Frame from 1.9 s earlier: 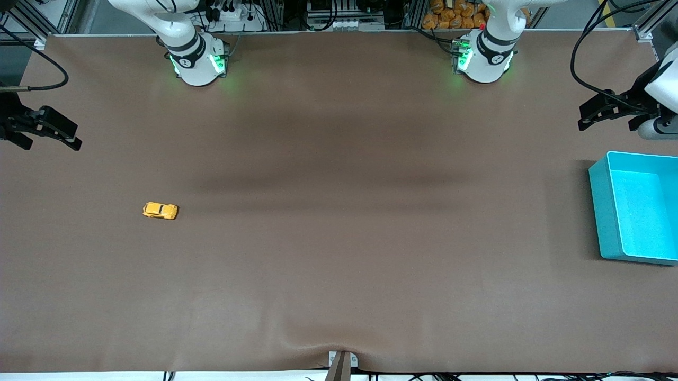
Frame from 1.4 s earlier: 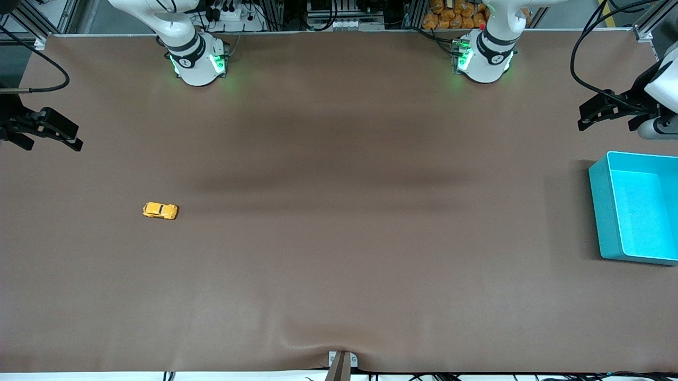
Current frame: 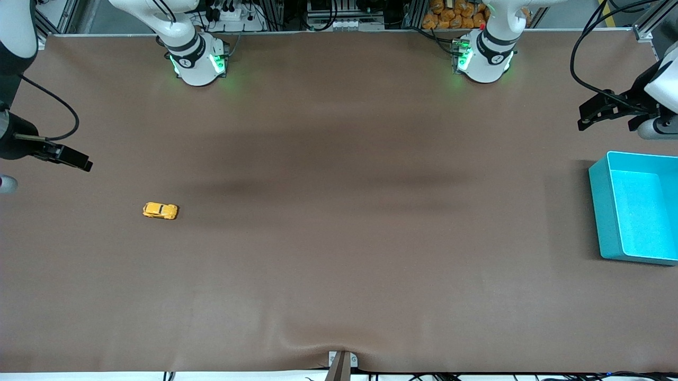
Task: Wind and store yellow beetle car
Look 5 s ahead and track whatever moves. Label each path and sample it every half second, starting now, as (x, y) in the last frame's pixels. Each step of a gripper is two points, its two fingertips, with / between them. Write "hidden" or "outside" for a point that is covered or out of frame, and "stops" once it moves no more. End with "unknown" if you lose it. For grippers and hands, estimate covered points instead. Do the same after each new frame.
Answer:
robot's right gripper: (50, 157)/(89, 166) (63, 162)/(96, 180) (88, 165)/(106, 195) (109, 169)/(115, 202) (134, 179)/(132, 211) (135, 189)/(129, 218) (147, 199)/(139, 226) (155, 199)/(147, 225) (160, 198)/(154, 220) (161, 200)/(155, 217) (161, 203)/(157, 215)

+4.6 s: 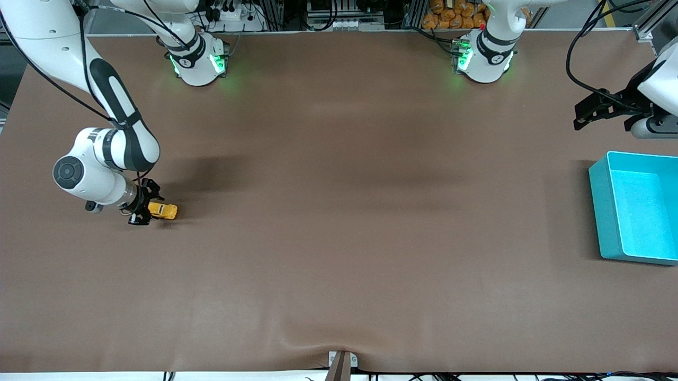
yellow toy beetle car: (160, 211) (160, 211) (161, 211) (160, 211) (155, 211) (148, 211) (139, 211) (127, 211) (114, 211) (105, 211) (103, 211)
robot's right gripper: (161, 200)/(156, 217) (160, 204)/(157, 214) (160, 204)/(157, 215) (159, 204)/(157, 215) (154, 204)/(151, 215) (146, 204)/(143, 215) (138, 204)/(135, 215) (125, 204)/(123, 215) (113, 205)/(111, 215) (101, 205)/(98, 215) (100, 205)/(97, 216)

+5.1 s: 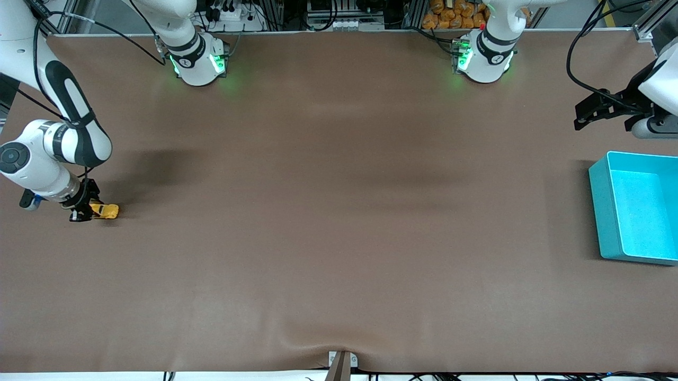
yellow toy beetle car: (103, 211) (109, 212) (199, 214) (359, 207) (521, 199) (542, 197) (556, 194) (570, 192) stops
robot's left gripper: (578, 126)/(624, 127) (578, 126)/(624, 127) (578, 126)/(624, 126) (578, 126)/(624, 126) (578, 126)/(624, 126) (578, 126)/(624, 126) (580, 132)/(625, 131) (600, 157)/(637, 151) (594, 167)/(628, 159) (590, 174)/(621, 164) (580, 187)/(604, 170)
robot's right gripper: (100, 205)/(97, 216) (99, 200)/(93, 223) (67, 192)/(63, 223) (61, 195)/(63, 228) (69, 195)/(80, 227) (87, 184)/(101, 216) (106, 181)/(125, 212) (101, 174)/(121, 204) (79, 154)/(107, 176) (51, 123)/(90, 131) (35, 111)/(78, 111)

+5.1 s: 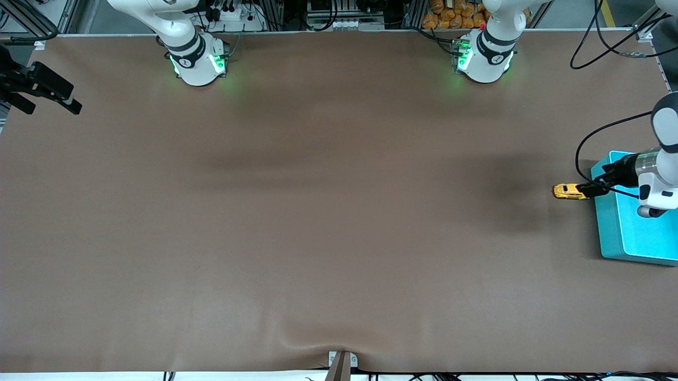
yellow toy beetle car: (571, 192) (571, 192) (572, 192) (572, 192) (572, 192) (570, 192) (571, 194) (593, 197) (621, 203) (638, 204) (646, 203)
robot's left gripper: (579, 188)/(603, 170) (577, 198)/(586, 172) (588, 188)/(588, 163) (585, 194)/(584, 169) (578, 199)/(576, 175) (577, 198)/(576, 185) (573, 202)/(573, 190) (600, 203)/(603, 191) (622, 208)/(630, 199) (642, 211)/(655, 207) (645, 207)/(659, 207)
robot's right gripper: (35, 111)/(78, 110) (23, 121)/(66, 122) (24, 127)/(66, 129) (22, 136)/(63, 139) (22, 137)/(65, 139) (26, 138)/(70, 140) stops

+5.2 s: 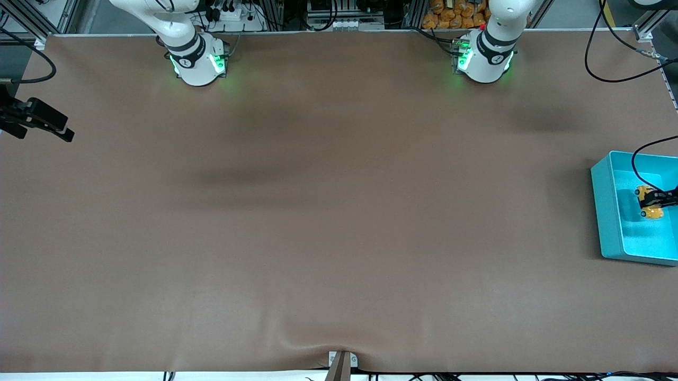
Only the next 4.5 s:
robot's left gripper: (643, 205)/(658, 205) (639, 201)/(652, 201) (646, 209)/(674, 210) (651, 204)/outside (601, 192)/(642, 190) (591, 162)/(637, 161) (585, 141)/(631, 140) (590, 125)/(636, 124) (588, 122)/(635, 122) (587, 120)/(634, 120)

